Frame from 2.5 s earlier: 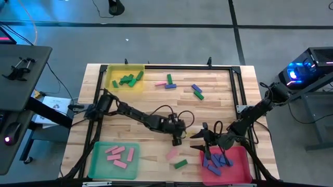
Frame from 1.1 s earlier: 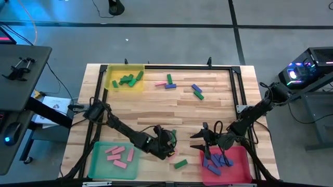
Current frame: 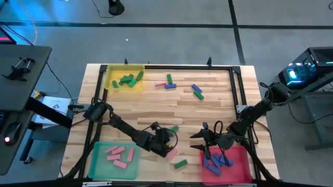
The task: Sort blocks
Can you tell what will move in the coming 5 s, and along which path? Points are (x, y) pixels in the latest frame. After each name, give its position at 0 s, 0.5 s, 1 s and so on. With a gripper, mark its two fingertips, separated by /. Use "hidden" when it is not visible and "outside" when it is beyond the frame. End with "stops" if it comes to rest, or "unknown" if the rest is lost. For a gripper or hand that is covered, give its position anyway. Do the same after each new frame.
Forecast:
green block: (173, 130) (150, 104) (140, 83) (131, 80) (124, 83) hidden hidden hidden hidden (123, 84) (123, 84)
robot's left gripper: (169, 131)/(170, 133) (149, 108)/(151, 110) (123, 86)/(125, 87) (123, 83)/(125, 85) (118, 81)/(124, 84) (139, 79)/(145, 84) (159, 91)/(162, 96) (167, 89)/(170, 94) (168, 89)/(171, 94) (172, 96)/(174, 102) (169, 85)/(172, 90)

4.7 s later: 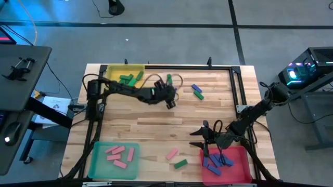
blue block: hidden (171, 89) hidden hidden (184, 140) (189, 144) (192, 142) (194, 143) hidden hidden hidden
robot's left gripper: (169, 88)/(172, 94) (169, 85)/(172, 90) (168, 90)/(170, 95) (173, 107)/(173, 108) (181, 139)/(182, 141) (186, 144)/(186, 145) (188, 142)/(188, 143) (188, 137)/(189, 143) stops
robot's right gripper: (189, 143)/(190, 135) (189, 143)/(190, 135) (189, 143)/(190, 135) (189, 140)/(190, 132) (191, 144)/(191, 136) (191, 147)/(190, 139) (189, 143)/(189, 140) (198, 149)/(198, 148) (219, 172)/(219, 171) (224, 164)/(224, 163) (227, 170)/(229, 163)

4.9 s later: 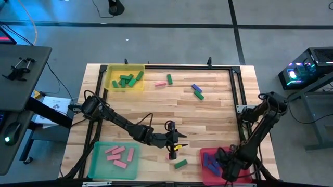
green block: (199, 95) (199, 95) (199, 95) (199, 95) (199, 95) (198, 95) (194, 107) (187, 125) (183, 133) stops
robot's left gripper: (187, 137)/(188, 144) (187, 137)/(188, 144) (187, 137)/(187, 144) (178, 135)/(180, 141) (174, 135)/(175, 142) (167, 132)/(169, 138) (162, 127)/(163, 132) (173, 134)/(174, 140) (181, 130)/(182, 140) (180, 128)/(181, 138) (180, 132)/(181, 137)
robot's right gripper: (226, 169)/(228, 163) (216, 160)/(217, 153) (196, 118)/(200, 112) (204, 102)/(207, 97) (199, 99)/(202, 95) (202, 101)/(203, 99) (198, 110)/(198, 109) (189, 129)/(189, 127) (188, 135)/(188, 133) stops

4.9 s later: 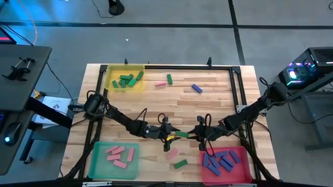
green block: (182, 134) (182, 135) (159, 114) (144, 93) hidden hidden hidden hidden (126, 84) stops
pink block: (172, 154) (172, 154) (172, 154) (172, 154) (172, 154) (172, 154) (172, 154) (172, 154) (172, 154) (175, 150) (177, 146)
robot's left gripper: (180, 131)/(181, 138) (180, 133)/(181, 136) (157, 113)/(159, 115) (130, 85)/(133, 86) (124, 81)/(126, 83) (123, 78)/(129, 81) (136, 85)/(142, 90) (155, 113)/(159, 121) (159, 121)/(164, 129) (159, 122)/(164, 130) (160, 126)/(164, 135)
robot's right gripper: (187, 136)/(187, 134) (188, 137)/(188, 133) (192, 136)/(193, 130) (192, 135)/(192, 130) (192, 135)/(193, 130) (192, 135)/(193, 130) (191, 135)/(192, 130) (185, 143)/(185, 137) (175, 156)/(173, 150) (174, 152)/(173, 149) (176, 147)/(175, 144)

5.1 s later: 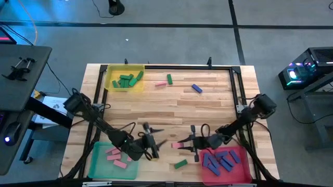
pink block: (177, 145) (177, 147) (177, 147) (170, 148) (159, 150) (136, 155) (122, 159) hidden hidden hidden hidden
green block: (181, 164) (181, 164) (181, 164) (181, 164) (181, 164) (181, 164) (181, 164) (181, 164) (180, 162) (180, 155) (179, 149)
robot's left gripper: (164, 130)/(167, 139) (177, 143)/(178, 153) (177, 143)/(178, 153) (177, 146)/(178, 150) (161, 147)/(161, 151) (130, 153)/(131, 156) (119, 153)/(121, 156) (115, 146)/(120, 151) (129, 148)/(133, 157) (145, 140)/(148, 152) (152, 138)/(156, 150)
robot's right gripper: (178, 146)/(177, 143) (178, 148)/(177, 144) (178, 148)/(177, 145) (178, 151)/(177, 145) (178, 151)/(178, 143) (178, 151)/(178, 143) (178, 152)/(178, 143) (183, 165)/(179, 157) (183, 167)/(179, 160) (185, 162)/(182, 156) (180, 154)/(179, 151)

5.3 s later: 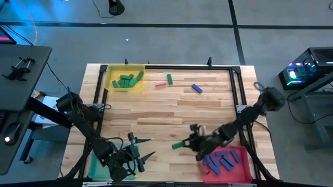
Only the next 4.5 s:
green block: (178, 145) (184, 143) (186, 143) (187, 144) (174, 137) hidden hidden hidden hidden hidden
robot's left gripper: (151, 139)/(155, 151) (172, 138)/(176, 150) (185, 135)/(187, 148) (188, 142)/(189, 148) (176, 136)/(177, 139) (145, 86)/(146, 88) (127, 77)/(129, 78) (128, 77)/(133, 80) (128, 76)/(134, 80) (163, 87)/(166, 93)

